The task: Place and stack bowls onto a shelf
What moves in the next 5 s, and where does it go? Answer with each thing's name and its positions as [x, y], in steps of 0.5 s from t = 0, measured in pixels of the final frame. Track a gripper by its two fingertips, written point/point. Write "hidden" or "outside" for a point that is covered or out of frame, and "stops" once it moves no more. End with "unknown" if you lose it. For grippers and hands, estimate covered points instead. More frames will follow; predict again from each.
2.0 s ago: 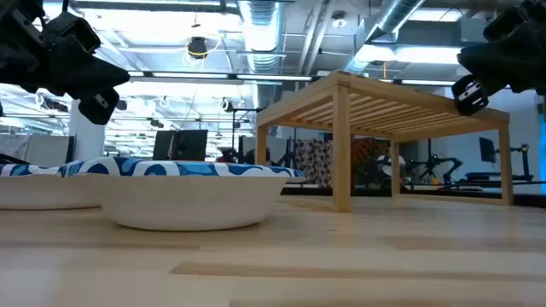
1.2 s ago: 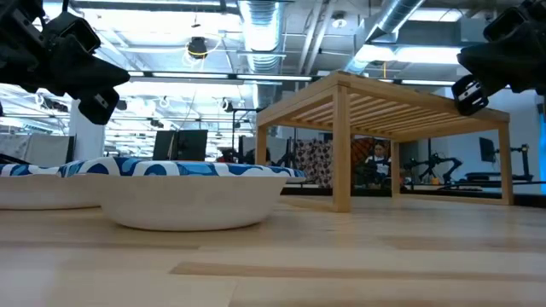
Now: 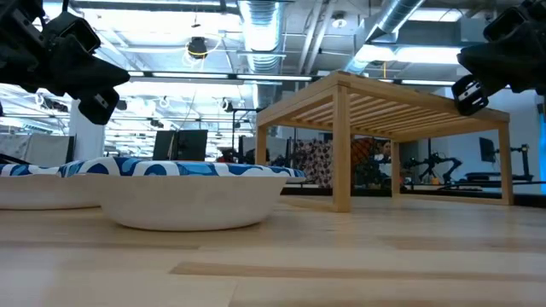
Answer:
robot's right gripper: [463, 60]/[457, 64] [463, 60]/[457, 64] [463, 60]/[457, 64] outside outside outside outside outside outside outside outside

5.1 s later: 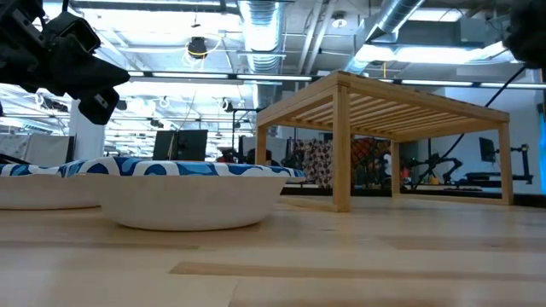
blue patterned ceramic bowl: hidden [450, 9] [436, 44] [419, 92] [430, 97] stops
robot's left gripper: [126, 78]/[126, 78] [126, 78]/[126, 78] [126, 78]/[126, 78] [126, 78]/[126, 78] [126, 78]/[126, 78] [126, 78]/[126, 78] [126, 78]/[126, 78] [126, 78]/[126, 78] [126, 78]/[126, 78] [144, 30]/[144, 30] [167, 31]/[167, 25]
robot's right gripper: outside outside [395, 61]/[396, 62] [398, 91]/[400, 91] [406, 99]/[407, 99] [404, 99]/[409, 99] [403, 94]/[411, 95] [396, 68]/[410, 73] outside/[381, 2] outside outside

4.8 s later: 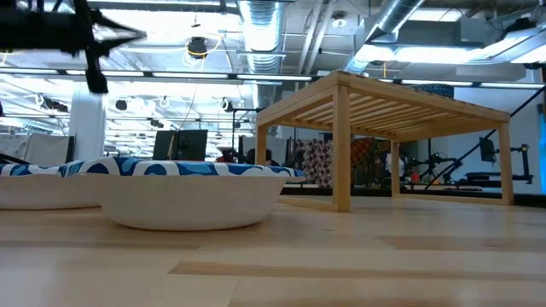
white paper bowl with blue rim: hidden hidden hidden hidden hidden [190, 146] [221, 90] [290, 41] [318, 65] [335, 81] [335, 83]
robot's left gripper: [148, 31]/[148, 30] [162, 95]/[173, 88] [174, 171]/[180, 169] [190, 159]/[188, 162] [187, 179]/[182, 184] [173, 167]/[172, 168] [214, 69]/[214, 69] [279, 30]/[279, 30] [306, 80]/[306, 80] [311, 84]/[308, 87] [315, 62]/[308, 70]

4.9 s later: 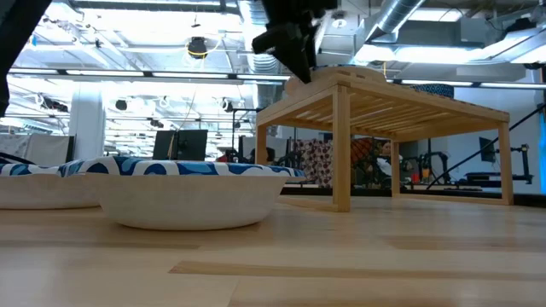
pink patterned ceramic bowl: hidden hidden hidden hidden hidden hidden hidden hidden hidden [190, 43] [222, 28]
robot's left gripper: [314, 71]/[308, 80] [285, 13]/[283, 8] outside outside outside [123, 111]/[136, 110] [124, 151]/[138, 152] [121, 176]/[131, 179] [145, 150]/[145, 150] [192, 23]/[192, 23] outside

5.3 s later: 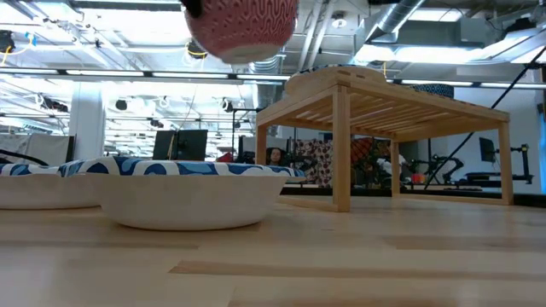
pink patterned ceramic bowl: [241, 20] [268, 7] [280, 3] [287, 3] [295, 2] [280, 4] [296, 0] [297, 0] hidden hidden hidden
robot's left gripper: [204, 16]/[204, 16] outside outside outside outside outside outside outside outside outside outside
robot's right gripper: outside outside/[383, 16] outside/[372, 3] outside outside outside outside outside outside outside outside

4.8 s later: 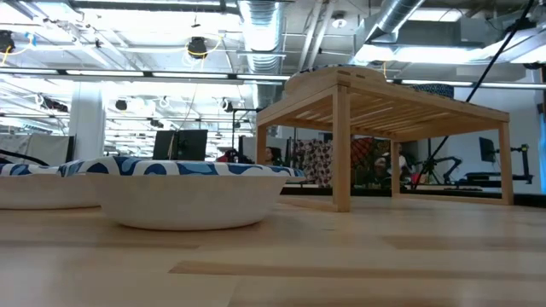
robot's right gripper: outside outside outside outside [405, 21]/[405, 21] [413, 68]/[414, 68] [409, 71]/[409, 71] [402, 81]/[403, 82] [401, 83]/[404, 84] [394, 74]/[402, 78] [385, 52]/[388, 55]

